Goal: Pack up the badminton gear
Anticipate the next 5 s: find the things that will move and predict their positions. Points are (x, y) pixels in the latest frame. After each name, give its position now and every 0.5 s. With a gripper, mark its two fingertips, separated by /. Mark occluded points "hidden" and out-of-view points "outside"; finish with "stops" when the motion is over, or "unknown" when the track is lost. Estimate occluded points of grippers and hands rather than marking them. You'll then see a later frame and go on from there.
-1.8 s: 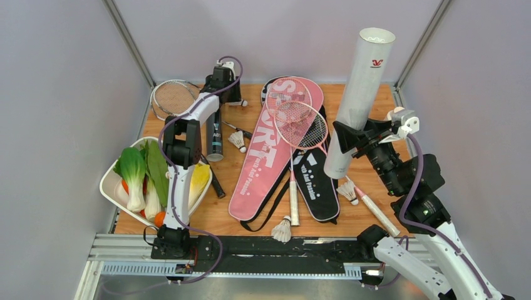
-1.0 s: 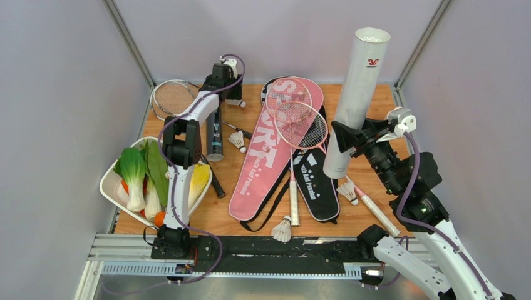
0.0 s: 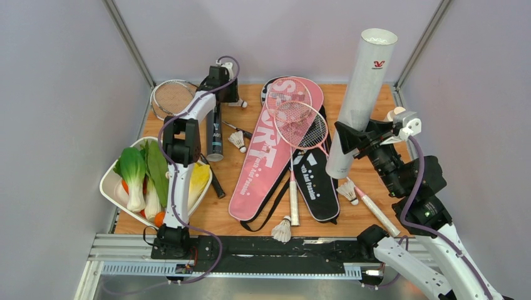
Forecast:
white shuttlecock tube: (359, 104) (355, 112) (327, 118) (303, 137) (302, 141) (304, 141) (302, 141) (299, 140) (298, 142) (298, 144) (312, 127)
white feather shuttlecock: (236, 103) (240, 108) (230, 85) (233, 99) (242, 115) (252, 125) (258, 128) (259, 128) (261, 128) hidden hidden
robot's left gripper: (232, 98)/(238, 98) (240, 103)/(240, 103) (231, 77)/(231, 77) (234, 96)/(234, 96) (240, 112)/(240, 112) (253, 124)/(253, 124) (263, 125)/(264, 126) (240, 103)/(250, 110) (242, 113)/(254, 121) (249, 121)/(260, 129) (224, 110)/(240, 121)
robot's right gripper: (337, 121)/(352, 116) (334, 128)/(348, 122) (321, 139)/(335, 133) (310, 149)/(319, 137) (309, 148)/(317, 136) (307, 148)/(315, 135) (303, 149)/(311, 136) (301, 149)/(310, 136) (301, 150)/(309, 137) (295, 153)/(302, 140) (309, 143)/(321, 135)

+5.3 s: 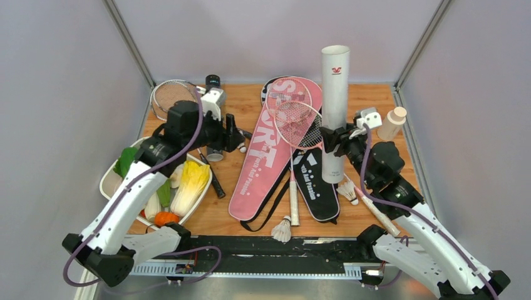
white shuttlecock tube: (334, 114) (368, 97) (345, 110) (338, 115) (338, 117) (324, 116) (298, 106) (269, 109) (265, 123) (267, 134) (268, 138)
robot's left gripper: (231, 133)/(245, 138) (262, 154)/(275, 160) (275, 141)/(287, 152) (308, 144)/(311, 159) (321, 154)/(319, 171) (324, 162)/(321, 174) (295, 143)/(300, 156) (249, 134)/(261, 147) (252, 158)/(261, 173) stops
robot's right gripper: (322, 128)/(336, 123) (344, 112)/(359, 111) (332, 122)/(345, 118) (313, 136)/(321, 125) (314, 139)/(320, 126) (308, 139)/(316, 126) (327, 135)/(340, 128) (337, 135)/(355, 144) (386, 170)/(391, 179) (386, 184)/(390, 192) (385, 185)/(388, 192)

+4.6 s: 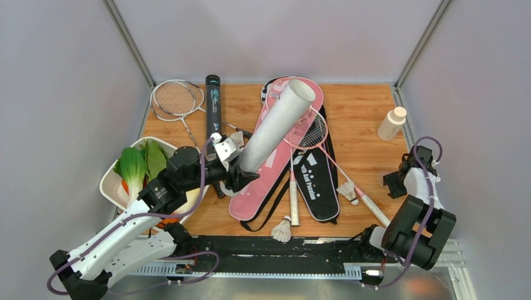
white shuttlecock tube: (267, 137) (268, 139) (268, 140) (268, 141) (268, 141) (273, 147) (280, 154) (287, 163) (283, 149) (269, 141) (263, 139)
clear plastic tube lid: (387, 179) (387, 179) (387, 179) (387, 179) (383, 172) (373, 156) (365, 139) (348, 108) (343, 124) (338, 124) (328, 133)
robot's left gripper: (251, 160)/(260, 175) (250, 160)/(258, 176) (249, 160)/(258, 176) (249, 160)/(258, 176) (249, 160)/(258, 176) (248, 159)/(257, 175) (255, 165)/(262, 181) (263, 170)/(265, 188) (254, 145)/(257, 162) (233, 129)/(240, 146) (226, 129)/(233, 145)
robot's right gripper: (386, 185)/(389, 193) (386, 183)/(389, 190) (391, 178)/(394, 186) (393, 182)/(395, 189) (387, 175)/(390, 180) (377, 169)/(378, 171) (373, 155)/(373, 155) (355, 107)/(355, 107) (347, 127)/(347, 127) (345, 121)/(345, 121) (333, 134)/(333, 134)

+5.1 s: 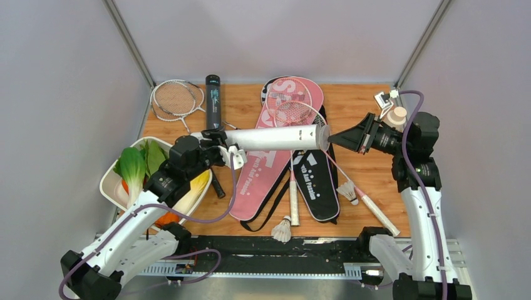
clear plastic tube lid: (325, 138) (321, 143) (320, 148) (319, 147) (319, 146) (319, 145) (319, 148) (319, 149) (318, 150) (317, 151) (312, 138)
robot's right gripper: (329, 137)/(329, 137) (325, 141)/(325, 141) (321, 146)/(321, 146) (320, 148)/(320, 148) (318, 149)/(318, 149) (322, 146)/(322, 146) (320, 148)/(320, 148) (318, 153)/(321, 153) (319, 148)/(323, 149) (314, 149)/(318, 149) (312, 148)/(317, 148)

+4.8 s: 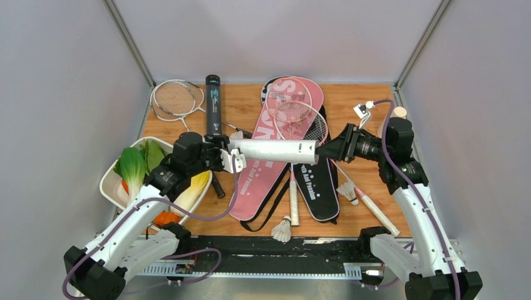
white shuttlecock tube: (259, 150) (262, 134) (265, 118) (273, 105) (299, 101) (325, 98) (347, 99) (349, 120) (364, 119) (366, 119) (357, 121)
clear plastic tube lid: (316, 152) (303, 109) (290, 67) (283, 33) (307, 35) (330, 37) (346, 45) hidden hidden hidden hidden
robot's left gripper: (228, 138)/(232, 154) (241, 133)/(248, 150) (256, 125)/(266, 136) (270, 142)/(277, 152) (265, 144)/(273, 156) (256, 138)/(271, 155) (234, 145)/(252, 160) (204, 121)/(229, 127) (198, 113)/(219, 115) (203, 116)/(222, 117) (207, 122)/(222, 123)
robot's right gripper: (313, 150)/(316, 150) (326, 125)/(337, 118) (309, 117)/(317, 106) (245, 118)/(254, 110) (249, 116)/(256, 111) (312, 81)/(324, 82) (338, 105)/(353, 105) (341, 117)/(358, 113) (338, 99)/(362, 97) (330, 92)/(355, 91) (326, 90)/(350, 90)

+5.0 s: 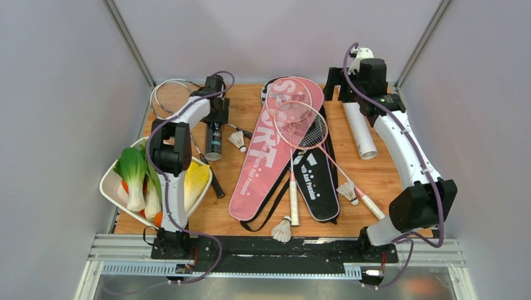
black shuttlecock tube: (214, 118) (217, 94) (235, 121) (243, 147) (249, 155) (247, 152) (247, 149) (246, 146) (248, 149) stops
translucent white tube cap: hidden (233, 46) (273, 74) (291, 115) (298, 128) (302, 117) (315, 106) (326, 125) (340, 147) stops
robot's left gripper: (207, 122)/(223, 123) (211, 97)/(227, 99) (233, 129)/(242, 145) (232, 150)/(239, 170) (240, 154)/(245, 174) (237, 148)/(243, 168) stops
robot's right gripper: (326, 90)/(350, 89) (322, 89)/(345, 88) (306, 99)/(319, 92) (306, 122)/(309, 114) (291, 126)/(292, 125) (299, 117)/(299, 117) (321, 96)/(321, 96) (325, 127)/(325, 127) (338, 142)/(338, 142) (338, 143)/(346, 144) (348, 167)/(355, 172)

